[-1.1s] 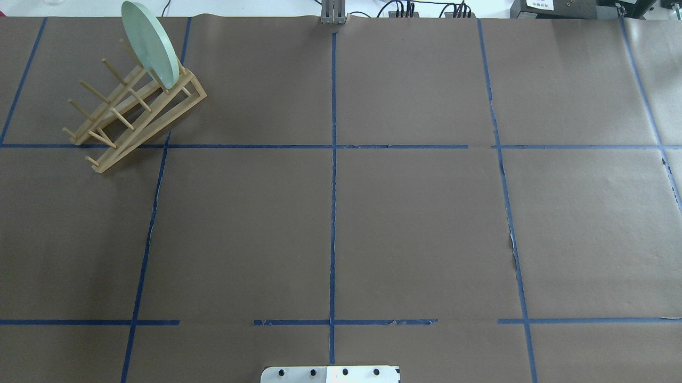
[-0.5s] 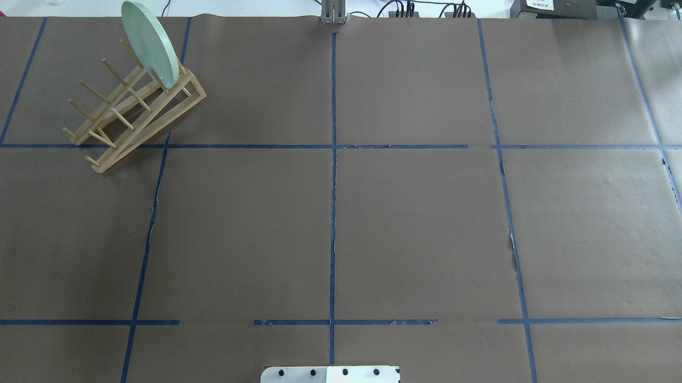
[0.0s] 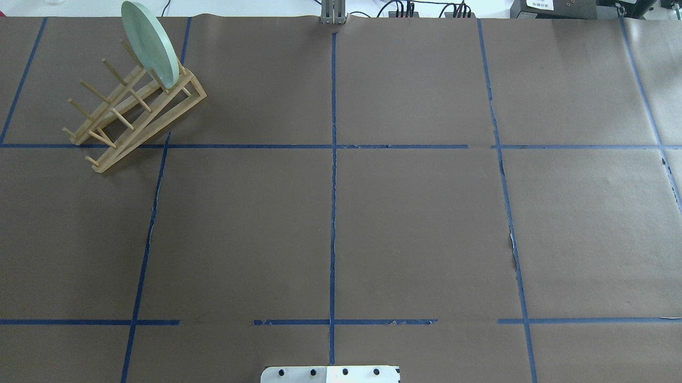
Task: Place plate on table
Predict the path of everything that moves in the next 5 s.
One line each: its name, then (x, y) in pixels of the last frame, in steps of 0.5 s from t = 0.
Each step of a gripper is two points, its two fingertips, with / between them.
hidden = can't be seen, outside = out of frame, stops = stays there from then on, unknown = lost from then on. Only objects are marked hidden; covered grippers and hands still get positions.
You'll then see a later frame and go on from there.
pale green plate: (150, 45) (150, 45) (150, 45) (150, 45) (150, 42) (149, 39) (148, 36) (149, 10) (170, 3) (198, 47) (235, 173)
black robot gripper: outside outside outside (114, 16)/(91, 29) (119, 14)/(100, 24) (124, 11)/(112, 19) (130, 8)/(123, 13) outside outside outside (265, 144)/(261, 146)

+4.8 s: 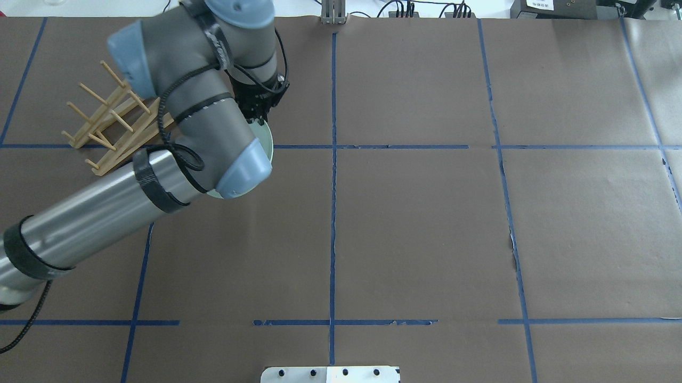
pale green plate: (234, 155) (236, 200) (235, 223) (239, 228) stops
black robot gripper: (261, 124)/(255, 124) (272, 174)/(270, 178) (271, 199)/(269, 203) (282, 183)/(276, 193) (229, 121)/(221, 132) (106, 41)/(101, 50) outside outside outside outside outside

